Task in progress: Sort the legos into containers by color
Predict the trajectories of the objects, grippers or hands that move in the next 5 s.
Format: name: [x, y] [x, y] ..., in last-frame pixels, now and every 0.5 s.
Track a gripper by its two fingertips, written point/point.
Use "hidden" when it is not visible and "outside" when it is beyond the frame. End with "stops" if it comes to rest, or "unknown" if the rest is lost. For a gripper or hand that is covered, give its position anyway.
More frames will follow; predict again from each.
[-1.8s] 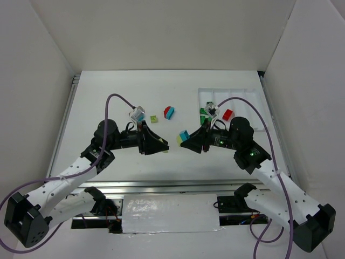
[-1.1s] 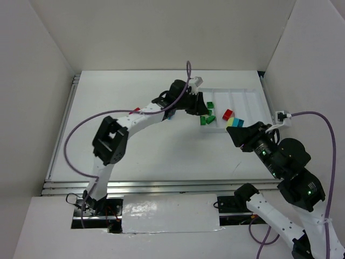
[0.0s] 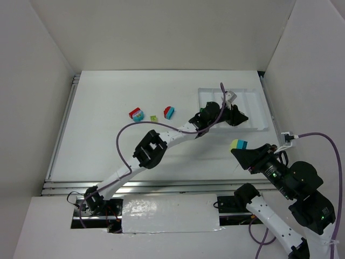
lime green curved brick: [234, 145] [239, 151] [239, 154] [222, 153] [192, 150] [179, 152] [170, 155] [169, 156] [170, 162] [165, 161] [157, 161]
small teal square brick: [242, 145] [247, 151] [247, 154] [229, 151] [198, 146] [184, 148] [174, 151] [174, 152] [174, 157] [181, 145] hidden
robot's left gripper: [243, 114]/[247, 118] [240, 116]/[246, 120] [237, 110]/[249, 117] [220, 94]/[233, 100] [161, 94]/[172, 109] [169, 146]/[171, 159] [171, 149]/[171, 157] [172, 151]/[172, 158] [172, 156]/[172, 164] [167, 155]/[167, 163] [153, 147]/[158, 152]
robot's right gripper: [232, 147]/[236, 147] [237, 152]/[240, 152] [237, 155]/[240, 155] [230, 153]/[234, 152] [192, 152]/[194, 148] [178, 165]/[176, 159] [171, 160]/[170, 154] [170, 165]/[169, 149] [173, 163]/[172, 153] [181, 148]/[182, 142] [226, 101]/[231, 105]

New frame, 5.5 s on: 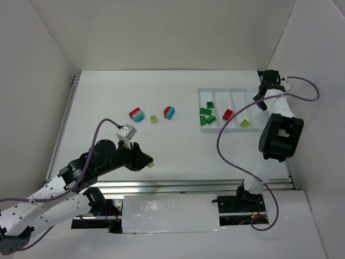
lime green curved brick: [149, 161] [153, 161] [158, 151] [165, 145] [170, 146] [171, 145] [177, 139] [236, 106] [240, 110] stops
robot's left gripper: [147, 156]/[153, 159] [152, 157]/[158, 160] [155, 149]/[160, 152] [165, 137]/[166, 142] [170, 139]/[170, 144] [173, 140]/[173, 144] [158, 124]/[168, 126] [127, 133]/[145, 133] [126, 145]/[143, 146] [121, 148]/[140, 148] [118, 144]/[137, 145]
robot's right gripper: [259, 103]/[263, 108] [254, 108]/[260, 115] [229, 102]/[240, 113] [177, 151]/[176, 140] [174, 152]/[173, 141] [173, 148]/[173, 144] [174, 139]/[175, 136] [236, 102]/[241, 107] [240, 107]/[245, 112] [229, 100]/[241, 109] [147, 103]/[162, 104]

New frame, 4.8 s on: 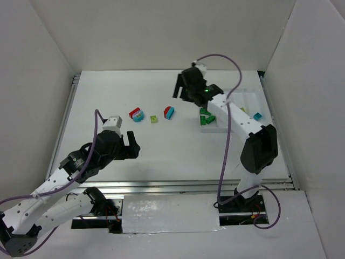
small lime green brick: [154, 119] [154, 119] [154, 119] [154, 122] hidden [235, 106] [236, 106] [236, 101] stops
robot's right gripper: [177, 93]/[192, 97] [147, 117]/[161, 116] [147, 116]/[159, 115] [151, 119]/[157, 119] [165, 106]/[171, 107] [231, 107]/[237, 110] [235, 104]/[240, 108] [235, 99]/[246, 107] [189, 98]/[205, 104] [160, 105]/[176, 108] [166, 114]/[176, 116]

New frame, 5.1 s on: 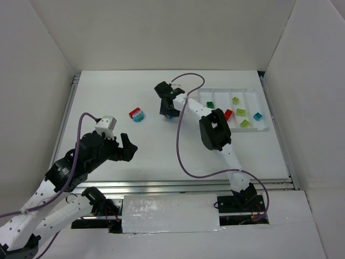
red curved brick: [167, 111] hidden [164, 139] [157, 153] [158, 151] [158, 153] [157, 161] [155, 171] [157, 170] [155, 165] [146, 156]
long teal brick: [170, 113] [176, 122] hidden [162, 151] [162, 149] [163, 152] [162, 160] [161, 171] [163, 170] [176, 153] [218, 111]
robot's left gripper: [119, 143]/[137, 146] [118, 143]/[137, 146] [123, 142]/[139, 140] [146, 151]/[156, 146] [156, 151]/[160, 149] [157, 150]/[160, 150] [159, 161]/[159, 167] [157, 166]/[155, 173] [158, 164]/[156, 171] [157, 162]/[157, 168] [140, 151]/[145, 154]
robot's right gripper: [166, 114]/[175, 116] [172, 124]/[180, 124] [165, 145]/[172, 141] [157, 161]/[162, 154] [156, 158]/[162, 152] [152, 165]/[164, 151] [168, 172]/[172, 155] [167, 172]/[170, 157] [158, 171]/[158, 162] [173, 155]/[175, 150] [236, 97]/[241, 101]

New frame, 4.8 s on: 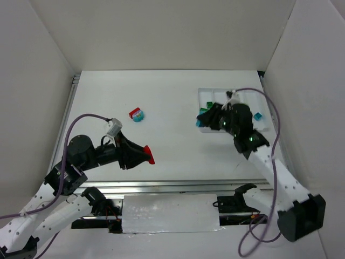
red curved brick: [149, 155] [142, 157] [142, 159] [142, 159] [144, 156] [149, 155] [153, 157] [152, 155] [172, 139] [201, 116] [219, 101]
long teal brick: [200, 119] [241, 101] [253, 99] [254, 103] [254, 105] [254, 105] [254, 105] [254, 105] hidden hidden hidden
robot's left gripper: [148, 150]/[151, 155] [137, 153]/[143, 157] [140, 156]/[146, 160] [140, 156]/[145, 160] [137, 151]/[143, 154] [149, 150]/[150, 156] [154, 153]/[154, 158] [151, 148]/[153, 156] [105, 136]/[124, 134] [102, 143]/[121, 143] [103, 142]/[123, 141]
robot's right gripper: [199, 116]/[204, 117] [250, 92]/[255, 97] [256, 98]/[261, 102] [253, 96]/[262, 104] [221, 83]/[237, 92] [167, 154]/[169, 145] [157, 168]/[153, 154] [151, 161]/[150, 156] [195, 114]/[201, 116] [219, 93]/[224, 97] [218, 101]/[230, 107]

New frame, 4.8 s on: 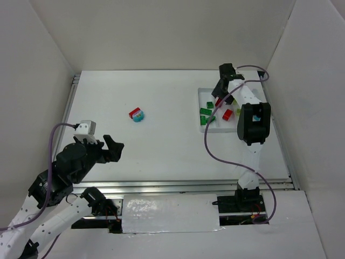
red and printed teal brick stack: [136, 114] [136, 114] [136, 114] [136, 114] [136, 114] [140, 114] [157, 129] [174, 145] [177, 147] [175, 150] [174, 159]
robot's left gripper: [104, 142]/[124, 143] [113, 137]/[133, 134] [124, 111]/[141, 110] [128, 111]/[143, 117] [131, 112]/[144, 119] [134, 114]/[145, 120] [167, 120]/[176, 135] [174, 142]/[181, 159] [176, 139]/[182, 157] [175, 138]/[184, 158] [166, 137]/[174, 158]
robot's right gripper: [217, 97]/[228, 103] [203, 101]/[219, 108] [186, 137]/[200, 136] [184, 150]/[195, 147] [185, 152]/[195, 147] [185, 153]/[195, 148] [188, 139]/[199, 141] [184, 140]/[192, 142] [174, 149]/[178, 150] [173, 149]/[176, 148] [174, 161]/[176, 155]

